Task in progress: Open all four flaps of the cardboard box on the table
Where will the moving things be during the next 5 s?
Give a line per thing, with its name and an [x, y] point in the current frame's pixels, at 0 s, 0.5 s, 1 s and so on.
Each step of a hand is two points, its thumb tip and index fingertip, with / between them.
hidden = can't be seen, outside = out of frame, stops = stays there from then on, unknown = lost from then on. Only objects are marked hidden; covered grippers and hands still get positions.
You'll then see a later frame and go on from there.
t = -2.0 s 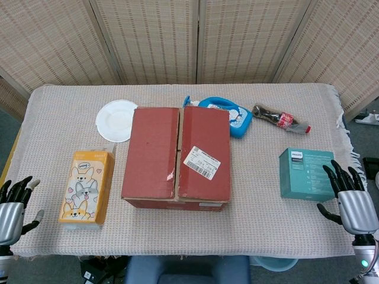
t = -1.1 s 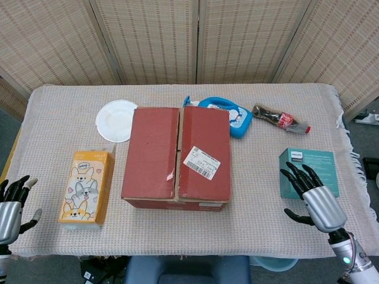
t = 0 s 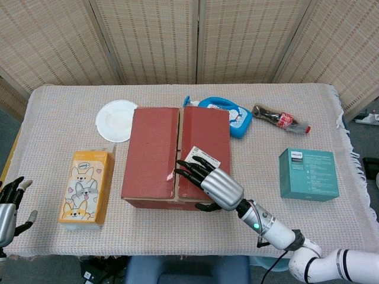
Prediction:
red cardboard box: [176, 158] [176, 158] [177, 157] [180, 157] [196, 155] [197, 158] [195, 158] [194, 158] stops
left robot hand: [35, 211]/[31, 181] [34, 212]/[30, 182] [34, 210]/[30, 180] [40, 205]/[36, 175] [49, 197]/[48, 167] [88, 193]/[92, 164] [136, 201]/[147, 173] [169, 207]/[183, 179] [176, 204]/[188, 176] [175, 202]/[182, 177] [171, 198]/[177, 173]
right robot hand: [196, 205]/[175, 170] [187, 199]/[168, 164] [191, 195]/[174, 159] [227, 189]/[219, 150] [268, 197]/[270, 157] [289, 204]/[297, 163] [294, 202]/[301, 162] [295, 199]/[302, 159] [298, 199]/[306, 158] [300, 200]/[309, 159] [302, 200]/[312, 159]

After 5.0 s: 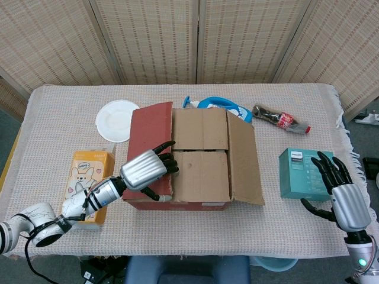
red cardboard box: [192, 157] [192, 157] [189, 156] [183, 155] [179, 156] [177, 158] [177, 158] [177, 158] [177, 158] [177, 157] [177, 153]
left robot hand: [171, 198]/[177, 173] [152, 182]/[155, 156] [132, 174]/[133, 148] [117, 169]/[116, 143] [110, 164]/[107, 140] [113, 166]/[110, 144] [122, 178]/[120, 156] [122, 181]/[121, 158] [119, 183]/[118, 160] [116, 184]/[114, 161] [114, 185]/[112, 162]
right robot hand: [302, 200]/[312, 159] [304, 198]/[314, 156] [305, 197]/[316, 155] [304, 197]/[314, 155] [292, 194]/[298, 152] [266, 184]/[264, 143] [229, 165]/[217, 127] [209, 155]/[195, 119] [201, 144]/[186, 106] [198, 121]/[184, 82] [200, 99]/[191, 62]

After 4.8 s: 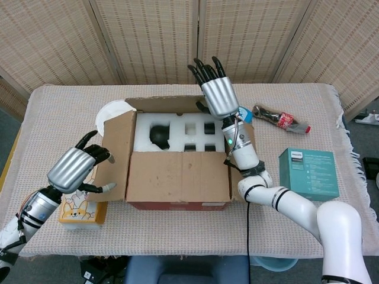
left robot hand: [115, 185]/[113, 162] [112, 185]/[110, 162] [110, 184]/[107, 162] [111, 182]/[109, 160] [113, 182]/[110, 160] [111, 182]/[108, 160] [110, 181]/[107, 159] [110, 179]/[107, 157] [102, 172]/[98, 150] [79, 167]/[71, 146] [68, 167]/[59, 147]
right robot hand: [197, 103]/[188, 66] [203, 93]/[196, 57] [207, 88]/[200, 51] [213, 113]/[203, 75] [224, 152]/[212, 113] [225, 173]/[211, 135] [219, 178]/[204, 141] [216, 179]/[203, 141] [218, 180]/[207, 139] [242, 195]/[217, 154] [258, 222]/[221, 176]

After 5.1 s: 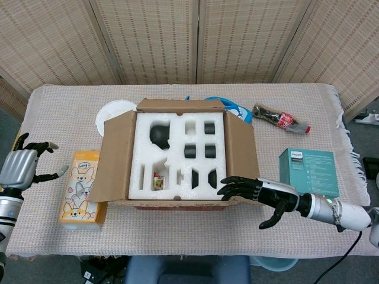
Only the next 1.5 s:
red cardboard box: [177, 155] [177, 167] stops
left robot hand: [67, 167]/[57, 147] [67, 168]/[57, 148] [66, 172]/[57, 153] [60, 184]/[57, 160]
right robot hand: [260, 227]/[221, 181] [274, 255]/[233, 201] [274, 233]/[251, 183] [296, 213]/[293, 168]

